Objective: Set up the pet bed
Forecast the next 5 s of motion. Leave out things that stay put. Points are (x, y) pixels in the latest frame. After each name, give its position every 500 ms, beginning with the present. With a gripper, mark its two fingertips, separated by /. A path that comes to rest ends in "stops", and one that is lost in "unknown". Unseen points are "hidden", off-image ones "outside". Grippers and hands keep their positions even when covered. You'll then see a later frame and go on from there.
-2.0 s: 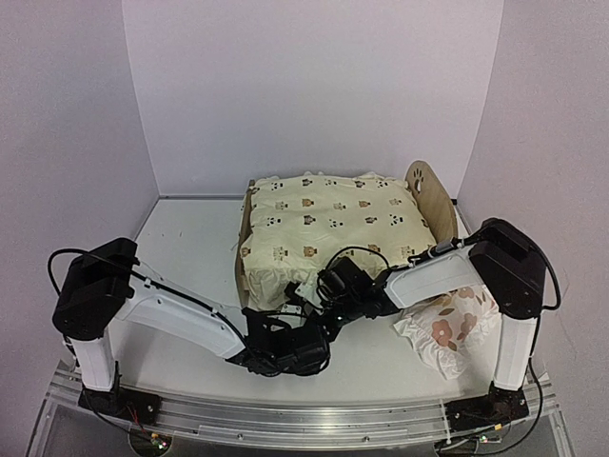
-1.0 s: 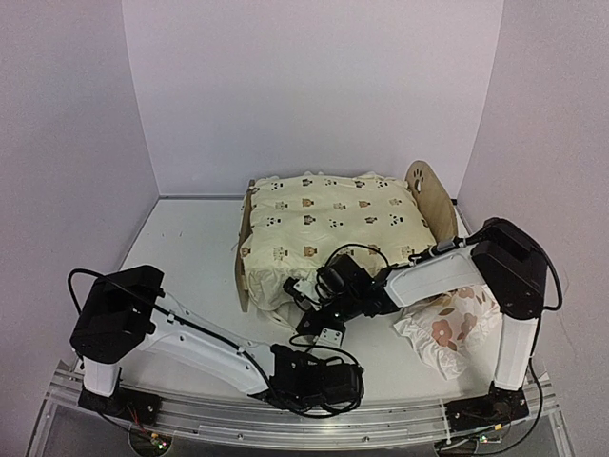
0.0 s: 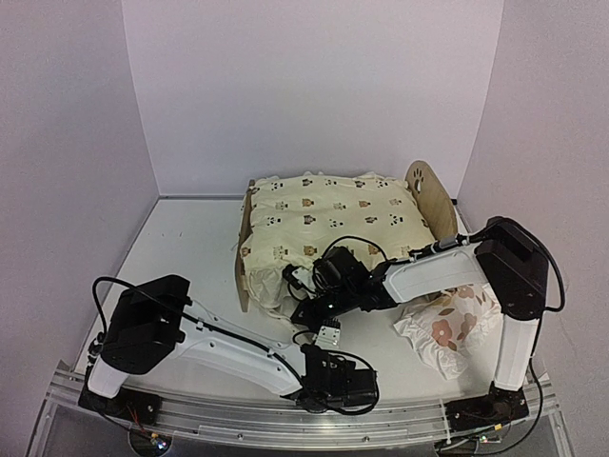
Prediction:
robot's left gripper: (303, 360)/(339, 367) (308, 362)/(329, 365) (298, 360)/(328, 365) (299, 357)/(317, 359) (293, 357)/(294, 357) (273, 354)/(295, 357) (313, 346)/(347, 352) (302, 347)/(333, 352) (302, 344)/(331, 347) (300, 341)/(323, 343) (307, 342)/(309, 342)
robot's right gripper: (294, 319)/(294, 319) (294, 319)/(294, 319) (294, 319)/(294, 319) (295, 319)/(295, 319) (295, 319)/(295, 319) (295, 315)/(295, 315) (287, 299)/(287, 299) (285, 309)/(285, 309) (283, 310)/(283, 310) stops

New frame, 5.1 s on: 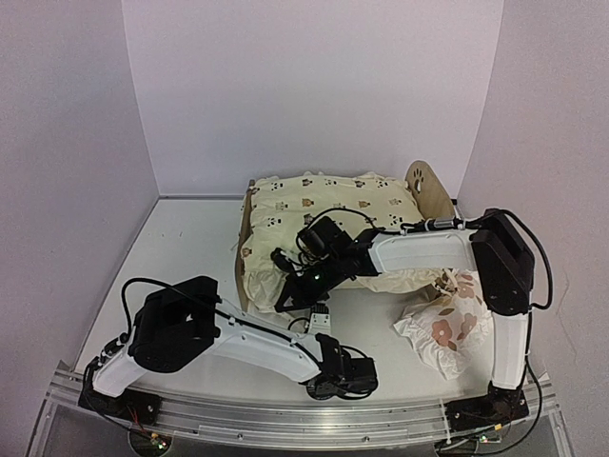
robot's left gripper: (306, 342)/(307, 342) (267, 349)/(268, 349) (249, 346)/(250, 346) (251, 335)/(251, 335) (245, 342)/(245, 342) (235, 353)/(236, 353) (240, 348)/(241, 348) stops
robot's right gripper: (279, 309)/(279, 309) (279, 311)/(279, 311) (279, 311)/(279, 311) (282, 320)/(282, 320) (289, 343)/(289, 343) (294, 361)/(298, 359) (284, 330)/(291, 325) (267, 317)/(274, 313) (266, 311)/(273, 306) (267, 308)/(270, 306) (270, 312)/(270, 312)

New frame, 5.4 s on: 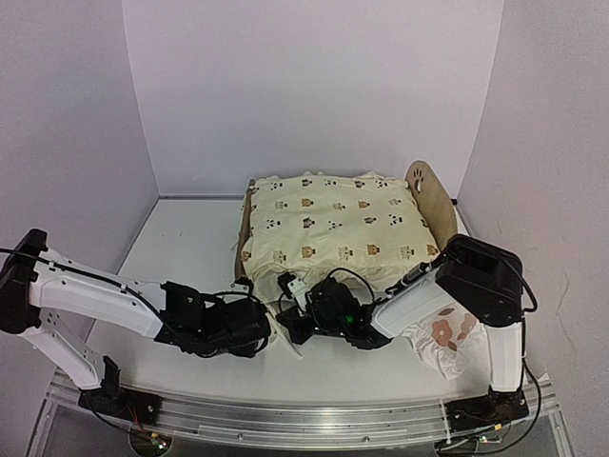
robot's left gripper: (246, 333)/(246, 333) (255, 314)/(256, 314) (266, 310)/(267, 310) (264, 318)/(264, 318) (267, 317)/(267, 318) (266, 318)/(267, 318) (265, 320)/(265, 320) (264, 318)/(264, 318) stops
robot's right gripper: (278, 317)/(278, 317) (276, 316)/(276, 316) (273, 321)/(273, 321) (276, 325)/(280, 321) (292, 311)/(295, 308) (283, 320)/(287, 316) (274, 319)/(280, 313) (269, 317)/(277, 310) (266, 317)/(274, 310) stops

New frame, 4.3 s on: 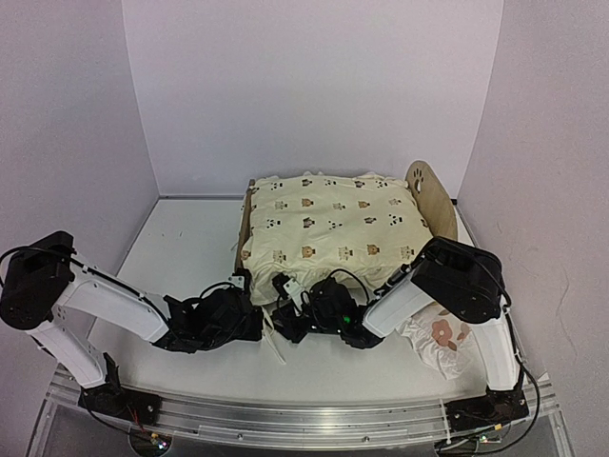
robot's left gripper: (261, 316)/(261, 316) (262, 315)/(262, 315) (262, 316)/(262, 316) (262, 316)/(262, 316) (250, 317)/(270, 318) (262, 329)/(285, 334) (262, 339)/(288, 346) (250, 349)/(278, 356) (260, 342)/(289, 347) (259, 340)/(283, 343) (269, 342)/(274, 343)
robot's right gripper: (267, 319)/(274, 313) (266, 317)/(270, 313) (264, 317)/(269, 313) (266, 316)/(267, 316) (271, 316)/(271, 316) (276, 319)/(276, 319) (280, 320)/(280, 320) (282, 316)/(282, 316) (275, 313)/(275, 313) (271, 312)/(271, 312) (267, 310)/(267, 310)

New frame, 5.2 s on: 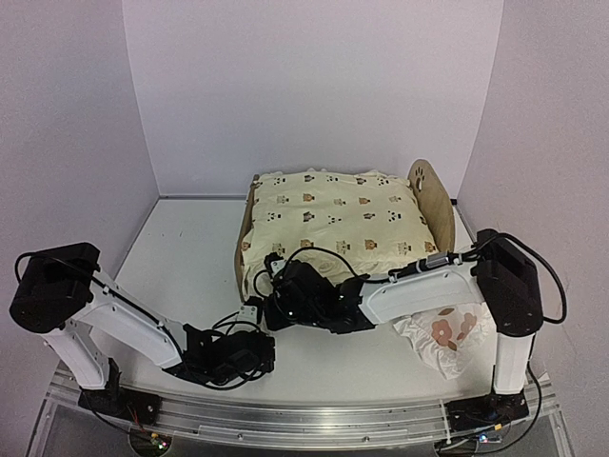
robot's left gripper: (270, 342)/(271, 342) (255, 337)/(255, 337) (239, 329)/(240, 329) (235, 325)/(236, 325) (230, 324)/(231, 324) (236, 322)/(237, 322) (223, 312)/(244, 313) (225, 286)/(247, 287) (223, 280)/(240, 280) (228, 278)/(241, 279) (221, 267)/(237, 268)
robot's right gripper: (267, 306)/(267, 306) (276, 291)/(276, 291) (273, 269)/(273, 269) (276, 201)/(276, 201) (278, 191)/(278, 191) (284, 193)/(284, 193) (301, 202)/(315, 200) (396, 199)/(426, 195) (425, 207)/(455, 205) (440, 212)/(458, 211) (436, 216)/(440, 216)

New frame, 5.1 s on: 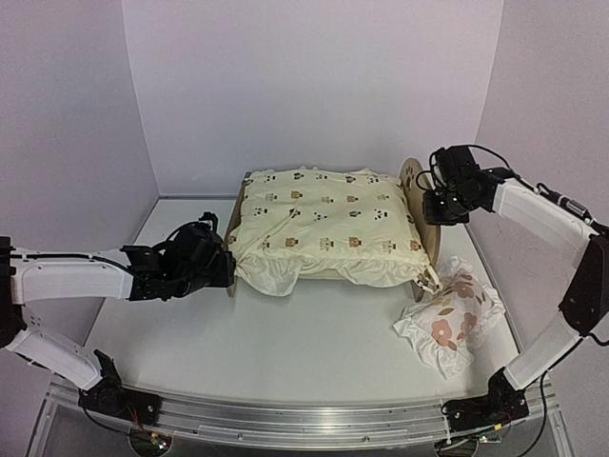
wooden pet bed frame: (333, 232) (281, 237) (262, 243) stops
cream bear-print cushion with ties: (325, 229) (272, 235) (253, 241) (253, 241) (253, 241) (253, 241) (252, 238) (249, 235) stops
robot's left gripper: (213, 264)/(234, 264) (170, 267)/(209, 262) (195, 254)/(231, 255) (316, 251)/(343, 268) (342, 253)/(360, 267) (342, 257)/(343, 258) (336, 222)/(337, 222) (327, 212)/(328, 212) (322, 203)/(322, 204) stops
robot's right gripper: (428, 217)/(431, 217) (370, 212)/(374, 212) (344, 235)/(365, 230) (401, 258)/(427, 251) (411, 270)/(436, 263) (408, 277)/(430, 270) (370, 288)/(383, 284) (349, 268)/(364, 263) (328, 251)/(341, 248) (314, 258)/(321, 258) (338, 264)/(342, 264)

